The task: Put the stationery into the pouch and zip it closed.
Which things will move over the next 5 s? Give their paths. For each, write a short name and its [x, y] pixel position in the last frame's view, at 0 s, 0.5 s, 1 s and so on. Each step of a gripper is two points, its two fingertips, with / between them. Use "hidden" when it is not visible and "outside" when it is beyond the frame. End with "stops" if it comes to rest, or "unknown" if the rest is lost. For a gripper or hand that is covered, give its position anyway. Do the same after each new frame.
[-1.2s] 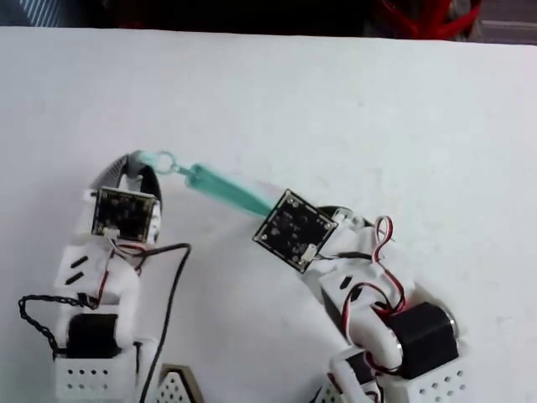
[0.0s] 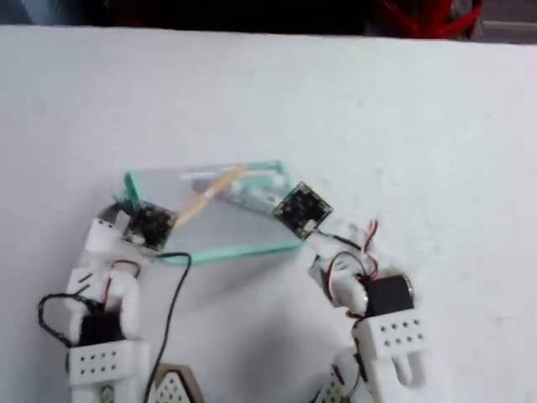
clear zip pouch with teal trim: [216, 212] [230, 208] [237, 226] [239, 230] [244, 226] [250, 221] [256, 216] [264, 211] [271, 206] [277, 202] [277, 202]
orange pen: [208, 196] [218, 194] [218, 202] [218, 204] [225, 200] [234, 194] [243, 188] [251, 182] [258, 175] [263, 170] [263, 170]
grey-blue pencil lead case: [243, 196] [256, 194] [258, 207] [260, 210] [266, 206] [274, 202] [282, 197] [292, 196] [302, 195] [310, 195] [310, 195]
green and white eraser: [258, 182] [269, 180] [268, 188] [267, 190] [275, 187] [285, 184] [296, 180] [304, 179] [312, 179] [319, 179] [319, 179]
left gripper: [121, 202]/[128, 204] [134, 206]/[163, 228] [120, 207]/[158, 241] [136, 227]/[162, 250] [147, 231]/[167, 245] [154, 229]/[172, 238] [161, 227]/[177, 231] [125, 176]/[138, 178] [79, 113]/[89, 114] [48, 77]/[55, 77] [75, 154]/[81, 154]
right gripper: [293, 223]/[298, 217] [307, 225]/[312, 219] [314, 226]/[319, 220] [319, 229]/[325, 223] [321, 230]/[327, 224] [323, 230]/[328, 224] [324, 231]/[330, 225] [340, 224]/[354, 219] [359, 216]/[383, 212] [378, 220]/[408, 216] [394, 271]/[414, 267]

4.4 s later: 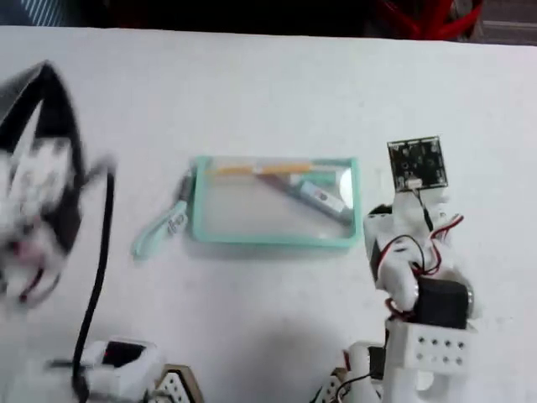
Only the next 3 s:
left gripper: [43, 62]/[50, 62] [70, 139]/[76, 139] [100, 196]/[104, 196] [134, 188]/[138, 188] [143, 236]/[148, 236] [146, 254]/[151, 254] [148, 262]/[153, 263]
right gripper: [375, 210]/[407, 206] [391, 261]/[413, 257] [399, 292]/[421, 286] [371, 252]/[427, 239] [335, 253]/[381, 239] [348, 263]/[380, 254] [369, 272]/[388, 270]

